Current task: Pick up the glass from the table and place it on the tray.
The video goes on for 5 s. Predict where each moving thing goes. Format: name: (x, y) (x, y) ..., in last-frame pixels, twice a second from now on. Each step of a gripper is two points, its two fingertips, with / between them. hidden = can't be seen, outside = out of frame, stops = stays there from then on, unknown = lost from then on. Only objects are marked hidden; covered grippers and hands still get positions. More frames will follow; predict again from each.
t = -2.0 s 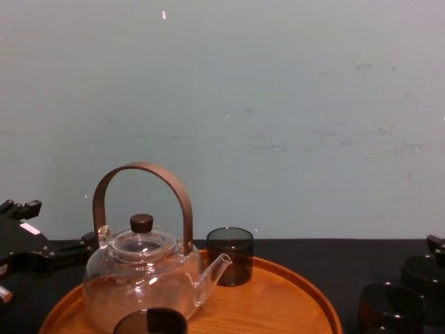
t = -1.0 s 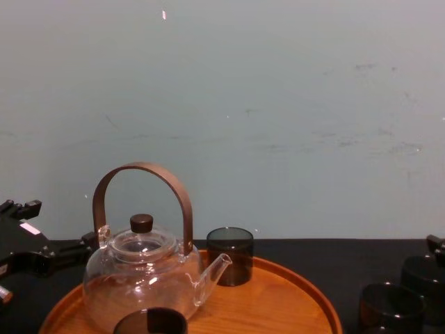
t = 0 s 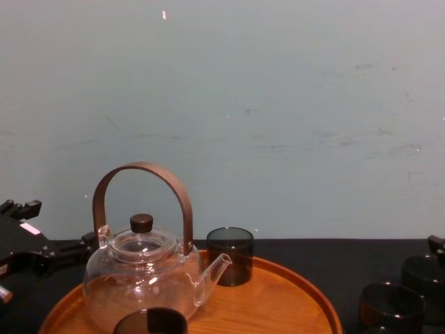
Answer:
right gripper: (431, 243)/(444, 222) (426, 256)/(444, 234) (415, 289)/(444, 263) (402, 312)/(444, 284) (402, 327)/(444, 297) (389, 333)/(435, 303) (376, 329)/(423, 301) (365, 325)/(412, 298) (355, 324)/(400, 297) (355, 323)/(399, 296) (355, 320)/(399, 293)

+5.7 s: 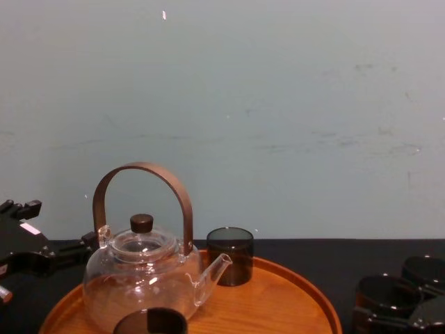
smoky glass cup: (387, 313) (386, 296) (371, 289) (337, 290) (297, 302) (269, 314) (257, 323) (252, 329) (249, 332) stops
right gripper: (356, 315)/(399, 289) (353, 298)/(396, 272) (338, 291)/(380, 264) (304, 294)/(346, 265) (264, 312)/(306, 278) (235, 327)/(279, 291) (224, 333)/(268, 302) (219, 333)/(264, 313) (215, 333)/(261, 321) (213, 333)/(259, 324) (216, 333)/(264, 316)

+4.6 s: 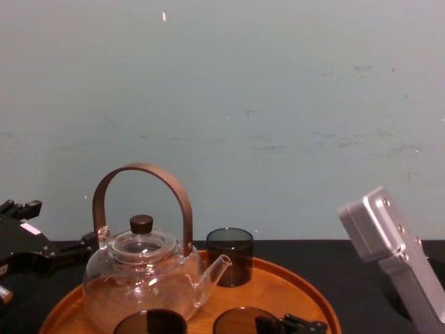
right gripper: (213, 333)/(259, 325) (217, 333)/(266, 313) (222, 333)/(273, 302) (253, 329)/(303, 293) (301, 320)/(349, 287) (349, 315)/(394, 284) (400, 323)/(436, 292) (430, 307)/(444, 279) (439, 288)/(444, 264) (421, 280)/(444, 259) (414, 282)/(444, 261)

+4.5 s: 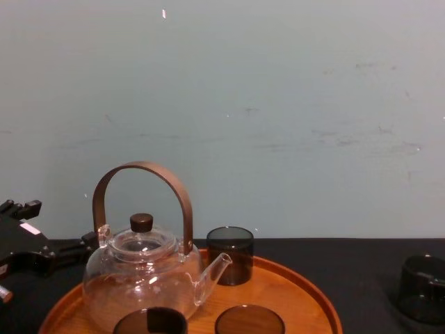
smoky glass cup: (426, 290) (423, 289) (423, 289) (423, 288) (422, 287) (420, 286) (420, 286) (414, 275) (394, 263) (364, 260) (335, 262)
right gripper: (421, 280)/(444, 259) (414, 282)/(444, 261) (415, 282)/(444, 261) (406, 279)/(444, 264) (397, 279)/(440, 266) (391, 281)/(435, 268) (392, 280)/(433, 267) (387, 270)/(426, 257) (366, 259)/(404, 244) (336, 256)/(372, 239) (309, 259)/(343, 240)

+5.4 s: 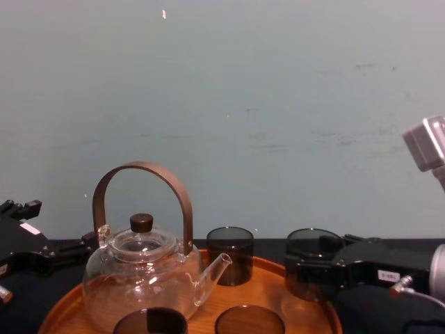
smoky glass cup: (314, 265) (300, 269) (286, 273) (282, 278) (280, 284) (281, 287) (280, 290) stops
right gripper: (288, 263)/(322, 244) (274, 268)/(307, 247) (259, 273)/(293, 251) (255, 278)/(289, 256) (252, 284)/(286, 262) (253, 288)/(288, 265) (253, 288)/(289, 264) (257, 280)/(296, 255) (275, 251)/(314, 228) (314, 233)/(354, 212) (364, 229)/(405, 209)

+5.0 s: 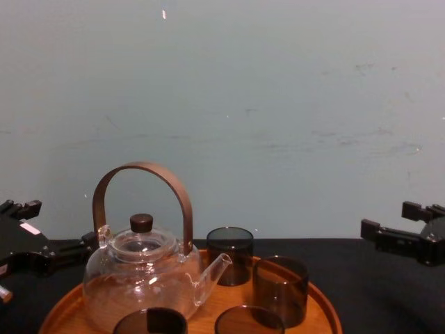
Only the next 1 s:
right gripper: (364, 229)/(405, 209) (380, 243)/(422, 226) (395, 258)/(438, 242)

